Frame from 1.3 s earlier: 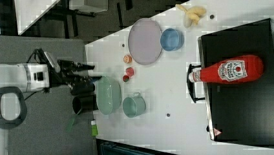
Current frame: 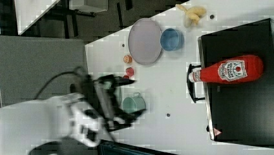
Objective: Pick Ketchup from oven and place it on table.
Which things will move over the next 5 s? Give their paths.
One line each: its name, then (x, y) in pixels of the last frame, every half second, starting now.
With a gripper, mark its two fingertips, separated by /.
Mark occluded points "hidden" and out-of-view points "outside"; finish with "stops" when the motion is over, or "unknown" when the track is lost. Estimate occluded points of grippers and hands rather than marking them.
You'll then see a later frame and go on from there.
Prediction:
red ketchup bottle: (229, 71) (229, 71) (229, 71) (231, 70) (233, 69) (217, 73) (193, 79) (173, 81) (152, 84) (139, 86) (152, 89)
black robot gripper: (136, 81)/(146, 110) (179, 69)/(186, 99) (219, 59)/(222, 90) (224, 58)/(225, 86) (229, 56)/(228, 82) (216, 62)/(213, 86) (193, 69)/(190, 93) (172, 72)/(172, 92) (150, 76)/(154, 91) (134, 79)/(141, 91) (140, 77)/(148, 90)

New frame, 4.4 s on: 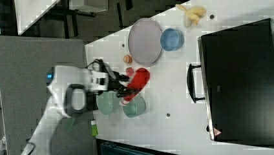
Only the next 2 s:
red ketchup bottle: (136, 85) (149, 88) (162, 91) (167, 92) (167, 92)
black robot gripper: (132, 79)/(139, 91) (139, 77)/(146, 90) (146, 76)/(153, 89) (119, 70)/(128, 86) (69, 63)/(82, 81)

